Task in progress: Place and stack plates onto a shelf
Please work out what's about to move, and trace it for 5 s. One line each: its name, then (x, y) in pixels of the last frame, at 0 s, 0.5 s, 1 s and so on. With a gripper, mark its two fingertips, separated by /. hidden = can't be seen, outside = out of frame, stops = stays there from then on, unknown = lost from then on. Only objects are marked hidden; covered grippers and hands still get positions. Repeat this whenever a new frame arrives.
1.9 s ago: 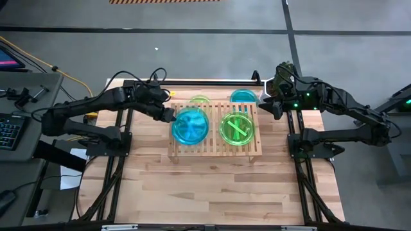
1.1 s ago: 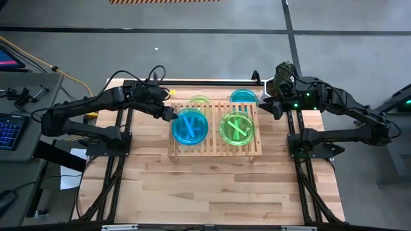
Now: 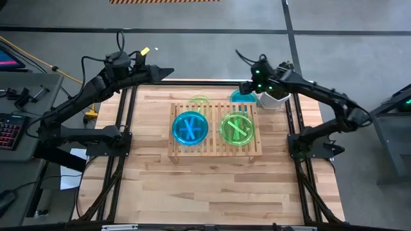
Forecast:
translucent blue plate: (243, 101) (243, 101) (243, 101) (243, 101) (243, 101) (243, 101) (242, 101) (241, 98) (238, 91) (218, 105) (199, 118)
robot's left gripper: (171, 70)/(173, 69) (166, 63)/(169, 64) (157, 55)/(160, 56) (158, 53)/(160, 53) (158, 49)/(160, 48) stops
robot's right gripper: (242, 88)/(250, 87) (240, 88)/(248, 86) (247, 105)/(255, 104) (258, 112)/(264, 117) (256, 106)/(260, 113) (252, 107)/(254, 112) (253, 110)/(253, 111) (253, 104)/(253, 104) (255, 93)/(255, 93) (246, 75)/(246, 75) (208, 104)/(208, 104)

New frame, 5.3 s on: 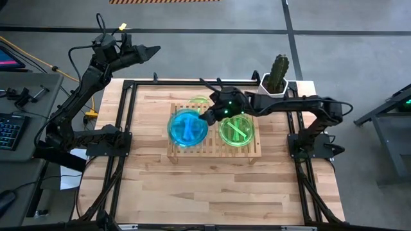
robot's left gripper: (158, 48)/(159, 47) (158, 48)/(160, 47) (158, 48)/(160, 47) (161, 49)/(163, 48) (180, 82)/(184, 80) (186, 99)/(190, 99) (189, 100)/(192, 101) (190, 95)/(190, 95) (185, 94)/(187, 95) (183, 98)/(188, 99) (185, 102)/(190, 103)
robot's right gripper: (200, 116)/(200, 116) (204, 117)/(204, 117) (201, 117)/(205, 115) (212, 101)/(216, 96) (233, 95)/(238, 90) stops

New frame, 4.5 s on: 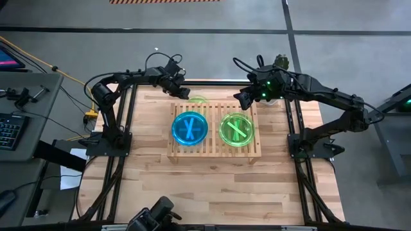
translucent green plate: (197, 108) (198, 107) (200, 105) (200, 98) (201, 78) (229, 98) (239, 126) (238, 127) stops
robot's left gripper: (183, 98)/(188, 99) (185, 102)/(190, 103) (188, 104)/(190, 105) (188, 94)/(188, 94) (183, 68)/(183, 68) (217, 87)/(217, 87) (228, 111)/(228, 111) (226, 114)/(227, 116) (219, 99)/(221, 104) (182, 96)/(182, 98) (161, 113)/(161, 113)
robot's right gripper: (234, 96)/(240, 92) (234, 96)/(240, 92) (234, 96)/(240, 92) (234, 96)/(240, 92) (236, 94)/(242, 90) (259, 72)/(265, 68) (262, 76)/(268, 73) (262, 77)/(268, 73) (262, 77)/(268, 73) (260, 80)/(266, 75) (261, 94)/(266, 89)

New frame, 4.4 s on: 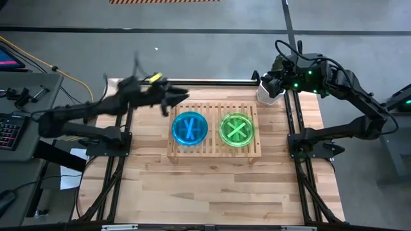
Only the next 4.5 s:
robot's left gripper: (190, 91)/(190, 95) (163, 111)/(163, 111) (160, 112)/(160, 112) (161, 113)/(161, 113) (162, 114)/(162, 115) (159, 117)/(159, 117) (162, 124)/(162, 124) stops
robot's right gripper: (261, 78)/(267, 74) (259, 89)/(265, 84) (270, 114)/(270, 113) (263, 135)/(263, 135) (260, 141)/(260, 141) stops

